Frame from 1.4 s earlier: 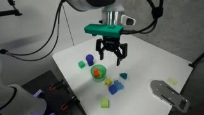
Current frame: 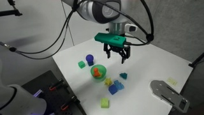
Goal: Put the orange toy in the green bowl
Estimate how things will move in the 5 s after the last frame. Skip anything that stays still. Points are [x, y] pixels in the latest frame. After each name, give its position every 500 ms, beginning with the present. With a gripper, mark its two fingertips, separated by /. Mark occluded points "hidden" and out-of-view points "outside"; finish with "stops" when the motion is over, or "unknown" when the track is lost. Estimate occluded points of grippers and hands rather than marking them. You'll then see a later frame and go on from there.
yellow star-shaped toy: [108, 82] [108, 82] [108, 82] [108, 82] [108, 82] [108, 82] [108, 82] [108, 82] [108, 78] [109, 72] [109, 66]
gripper: [122, 63]/[109, 58] [124, 66]/[113, 60] [121, 70]/[112, 64] [116, 77]/[108, 71] [113, 83]/[106, 77] [112, 84]/[105, 77] [113, 84]/[105, 78] [112, 83]/[105, 77] [111, 82]/[105, 79] [113, 79]/[110, 76] [113, 68]/[110, 66]

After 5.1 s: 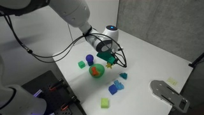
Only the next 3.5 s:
yellow star-shaped toy: [109, 65] [103, 64] [100, 70] stops
gripper: [112, 65]/[108, 63] [105, 63]/[102, 61] [103, 65]/[96, 62] [106, 64]/[98, 60] [109, 63]/[100, 59] [107, 56]/[97, 50] [106, 41]/[96, 35] [106, 35]/[95, 29]

